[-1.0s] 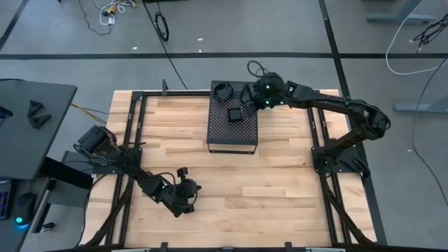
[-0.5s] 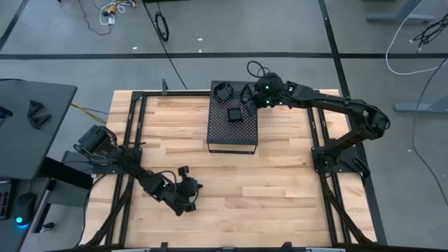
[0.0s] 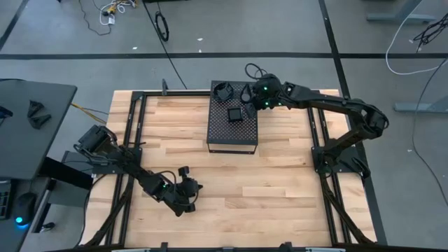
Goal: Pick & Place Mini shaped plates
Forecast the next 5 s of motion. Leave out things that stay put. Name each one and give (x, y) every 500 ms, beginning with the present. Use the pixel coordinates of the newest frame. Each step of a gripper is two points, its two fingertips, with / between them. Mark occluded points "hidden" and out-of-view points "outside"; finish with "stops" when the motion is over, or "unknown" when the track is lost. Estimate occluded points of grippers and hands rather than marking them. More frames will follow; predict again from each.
robot's left gripper: (203, 187)/(203, 187) (203, 187)/(203, 187) (203, 188)/(203, 188) (207, 190)/(207, 190) (211, 178)/(211, 178) (197, 153)/(197, 153) (177, 138)/(177, 138) (162, 133)/(163, 133) (167, 143)/(167, 144) (173, 146)/(173, 147) (174, 145)/(174, 145)
robot's right gripper: (247, 103)/(247, 103) (247, 100)/(247, 100) (247, 127)/(248, 127) (272, 157)/(272, 157) (280, 158)/(280, 158) (281, 149)/(281, 149) (280, 140)/(280, 140) (277, 145)/(277, 144) stops

